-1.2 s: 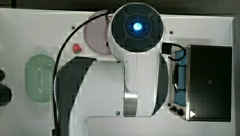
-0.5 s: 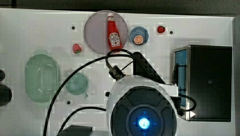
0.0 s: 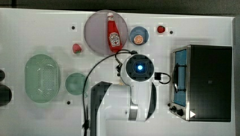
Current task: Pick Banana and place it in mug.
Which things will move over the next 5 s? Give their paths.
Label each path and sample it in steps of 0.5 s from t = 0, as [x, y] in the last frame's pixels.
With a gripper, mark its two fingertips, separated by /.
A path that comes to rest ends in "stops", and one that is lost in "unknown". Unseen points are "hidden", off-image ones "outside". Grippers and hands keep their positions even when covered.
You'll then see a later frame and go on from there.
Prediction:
peeled yellow banana: [125, 81] hidden hidden [124, 82] [126, 79] hidden hidden [81, 90] [74, 90] hidden hidden
gripper: [136, 87]/[123, 73] [133, 90]/[119, 81] [131, 84]/[117, 77] [130, 84]/[122, 80] [131, 84]/[125, 81] [135, 75]/[126, 71] [117, 77]/[108, 75] [83, 89]/[75, 88] [69, 88]/[61, 86] [75, 92]/[67, 89] [80, 90]/[65, 83]

